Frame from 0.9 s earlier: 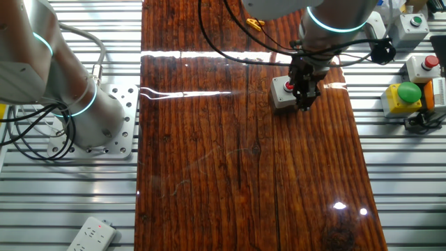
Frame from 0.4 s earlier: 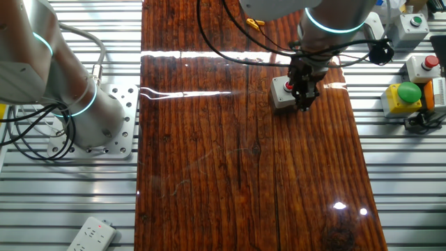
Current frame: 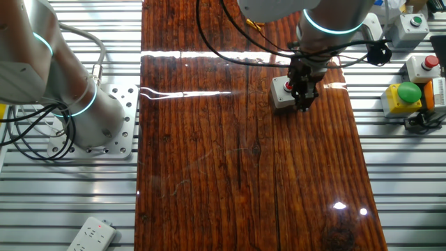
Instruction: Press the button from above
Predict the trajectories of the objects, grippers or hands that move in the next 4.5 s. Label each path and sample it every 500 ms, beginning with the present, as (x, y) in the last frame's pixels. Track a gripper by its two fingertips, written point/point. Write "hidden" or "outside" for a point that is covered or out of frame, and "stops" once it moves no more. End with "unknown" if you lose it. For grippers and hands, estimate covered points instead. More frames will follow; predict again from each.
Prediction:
gripper: (292, 85)/(297, 105) (291, 86)/(296, 106) (291, 87)/(296, 107) (291, 87)/(295, 107) (294, 80)/(300, 100) (296, 73)/(302, 94) (297, 63)/(300, 85) (295, 58)/(295, 72) (290, 57)/(290, 62) (287, 59)/(287, 59)

